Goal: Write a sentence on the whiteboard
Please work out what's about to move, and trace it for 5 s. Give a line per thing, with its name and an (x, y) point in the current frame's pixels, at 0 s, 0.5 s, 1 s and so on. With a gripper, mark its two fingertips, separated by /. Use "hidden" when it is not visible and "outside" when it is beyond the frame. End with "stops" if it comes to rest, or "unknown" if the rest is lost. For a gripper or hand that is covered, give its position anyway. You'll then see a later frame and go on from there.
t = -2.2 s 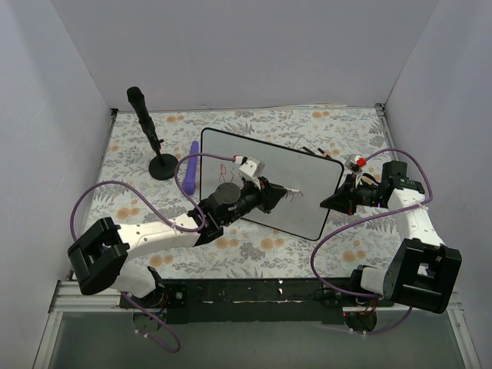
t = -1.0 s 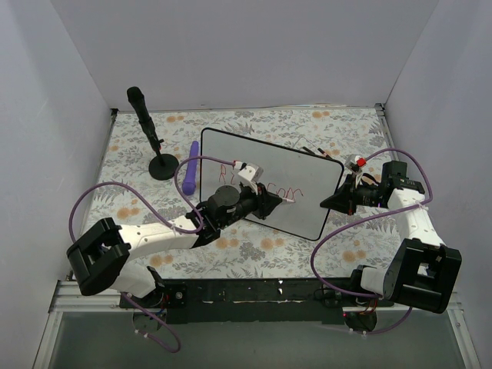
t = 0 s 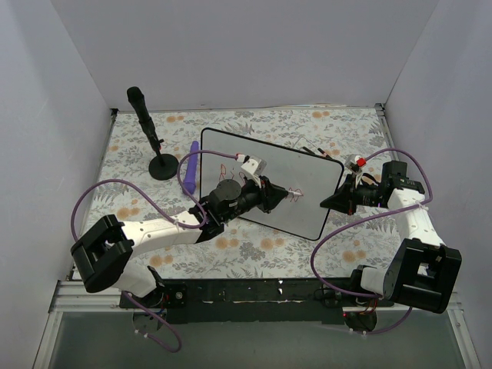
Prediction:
white marker with red tip: (290, 192) (289, 194) (289, 200) (289, 205) (288, 205) (286, 198) (272, 205) (266, 213) (268, 214) (269, 212) (271, 209)
robot's left gripper: (284, 189)/(287, 190) (284, 191)/(286, 193) (281, 198)/(284, 199) (282, 203)/(284, 204) (287, 201)/(289, 202) (280, 194)/(282, 195) (263, 206)/(265, 208) (259, 211)/(260, 213) (261, 211)/(263, 212) (263, 209)/(264, 210) (263, 206)/(265, 207)

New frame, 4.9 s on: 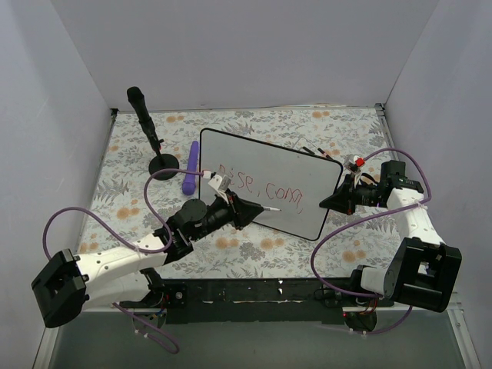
white marker with red tip: (267, 208) (288, 205) (295, 195) (296, 195) (294, 200) (297, 198) (299, 195) (300, 192) (299, 195) (299, 200) (298, 198)
robot's left gripper: (261, 206)/(263, 207) (287, 201)/(289, 202) (289, 190)/(292, 192) (291, 192)/(293, 193) (290, 196)/(292, 197) (293, 195)/(295, 196) (294, 190)/(296, 191) (294, 188)/(296, 189) (294, 190)/(297, 191) (294, 195)/(296, 196) (294, 195)/(297, 197)

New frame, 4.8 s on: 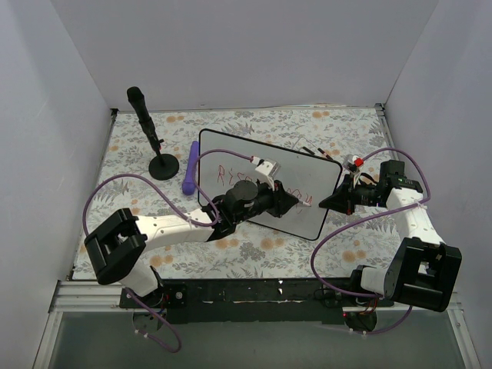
white marker with red tip: (300, 202) (295, 194) (279, 207) (278, 205) (280, 201) (298, 191) (303, 194) (305, 194) (305, 192) (306, 189) (302, 189)
robot's left gripper: (295, 197)/(297, 198) (289, 191)/(291, 192) (273, 204)/(274, 205) (271, 201)/(273, 203) (274, 197)/(275, 198) (293, 188)/(295, 189) (299, 192)/(301, 193) (298, 188)/(300, 189) (300, 186)/(302, 187) (300, 185)/(302, 186) (296, 184)/(298, 185)

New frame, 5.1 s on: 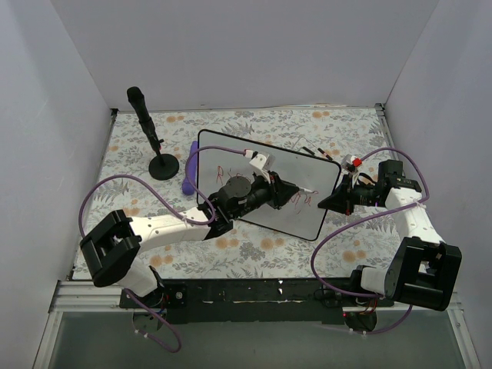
white marker with red tip: (301, 189) (301, 192) (304, 194) (308, 191) stops
robot's left gripper: (295, 185)/(297, 186) (295, 188)/(297, 189) (298, 189)/(300, 191) (302, 188)/(304, 189) (303, 185)/(305, 186) (303, 185)/(305, 186) (301, 188)/(303, 189) (300, 190)/(302, 192) (302, 188)/(304, 189) (307, 185)/(309, 186) (306, 185)/(308, 186)

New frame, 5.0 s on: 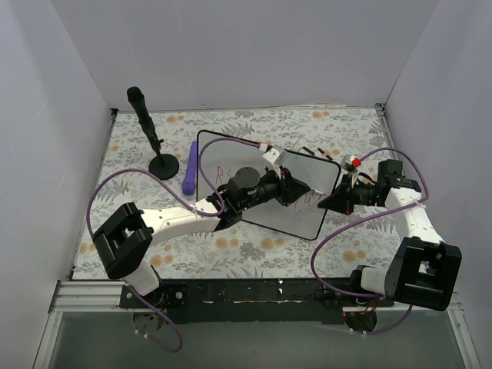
black-framed whiteboard: (264, 185) (263, 187) (262, 189) (266, 191) (272, 190) (275, 188) (276, 186) (277, 184) stops
white marker with red tip: (312, 190) (275, 193) (243, 198) (225, 202) (221, 202) (222, 202) (221, 204) (219, 206) (217, 196) (219, 192) (222, 194)
robot's left gripper: (307, 185)/(309, 186) (277, 192)/(279, 193) (232, 194)/(234, 196) (219, 202)/(222, 203) (217, 202)/(220, 203) (216, 197)/(219, 198) (216, 204)/(218, 205) (215, 204)/(217, 205) (213, 193)/(214, 194) (215, 191)/(217, 192) (217, 193)/(219, 194)
robot's right gripper: (318, 203)/(318, 203) (318, 203)/(318, 203) (318, 208)/(318, 208) (323, 205)/(323, 205) (331, 206)/(331, 206) stops

